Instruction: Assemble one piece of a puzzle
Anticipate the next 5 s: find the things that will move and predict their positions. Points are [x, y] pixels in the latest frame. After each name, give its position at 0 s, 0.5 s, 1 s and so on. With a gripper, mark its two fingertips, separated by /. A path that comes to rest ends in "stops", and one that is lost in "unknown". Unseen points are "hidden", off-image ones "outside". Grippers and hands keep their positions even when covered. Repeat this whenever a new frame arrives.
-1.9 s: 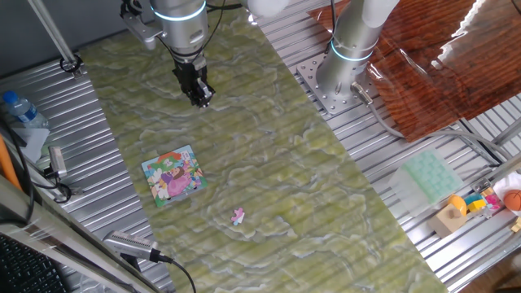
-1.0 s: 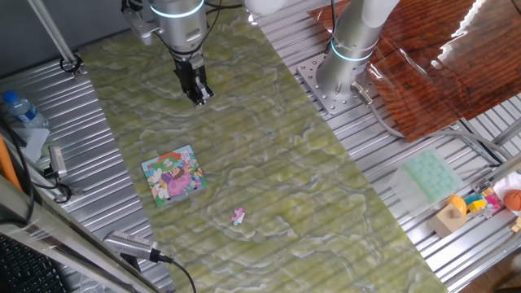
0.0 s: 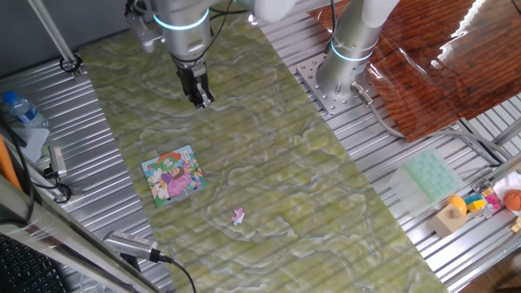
gripper: [199, 108]/[199, 108] [204, 124]/[204, 124] [210, 137]/[210, 137] [209, 140]/[209, 140] [209, 144]/[209, 144] [209, 143]/[209, 143] [209, 144]/[209, 144] [209, 143]/[209, 143] [209, 143]/[209, 143] [211, 148]/[210, 147] [221, 169]/[213, 162]

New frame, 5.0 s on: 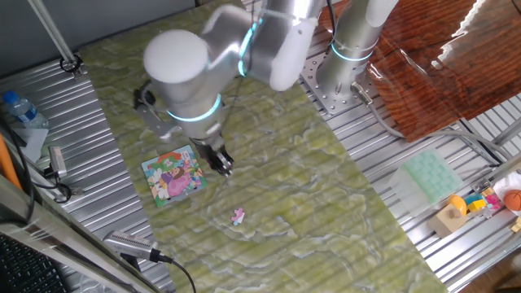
gripper: [224, 173]/[215, 164] [232, 188]/[222, 178] [233, 186]/[222, 178] [235, 182]/[222, 174] [243, 178]/[231, 170] [244, 205]/[232, 197] [241, 212]/[232, 207] stops

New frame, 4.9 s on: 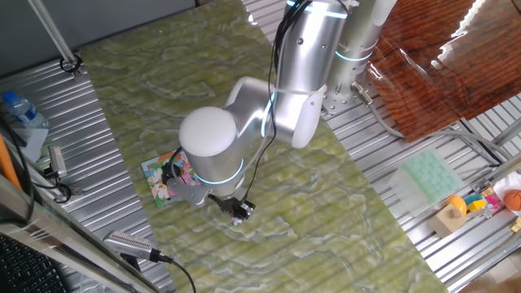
gripper: [240, 216]/[233, 211] [253, 227]/[243, 222] [248, 220]/[235, 214] stops

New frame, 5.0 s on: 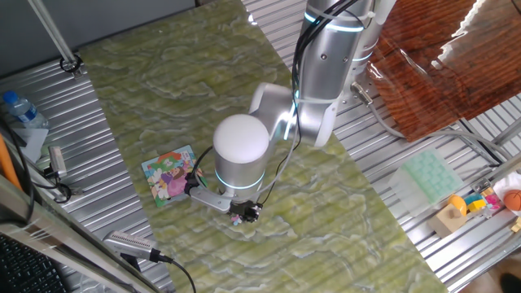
pink puzzle piece: [238, 216] [238, 216] [237, 216] [233, 208] [228, 199] [224, 190] [214, 184] [212, 177] [211, 173] stops
gripper: [245, 219]/[233, 214] [246, 219]/[233, 214] [244, 218]/[234, 214] [243, 216]/[234, 212] [238, 206]/[230, 203] [230, 192]/[221, 190] [219, 184]/[210, 183] [217, 178]/[208, 179] [215, 173]/[206, 175] stops

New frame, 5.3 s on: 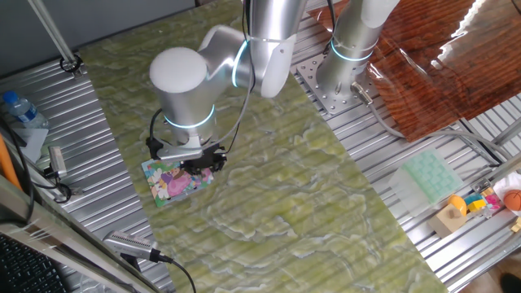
pink puzzle piece: [207, 174] [206, 175] [206, 174] [201, 171] [197, 170] stops
gripper: [212, 174]/[203, 176] [212, 175]/[203, 176] [212, 173]/[203, 175] [205, 170]/[196, 172] [201, 169]/[193, 173] [200, 167]/[192, 170] [200, 167]/[191, 170] [200, 167]/[192, 170] [200, 164]/[192, 168] [197, 168]/[189, 172] [198, 169]/[190, 173]

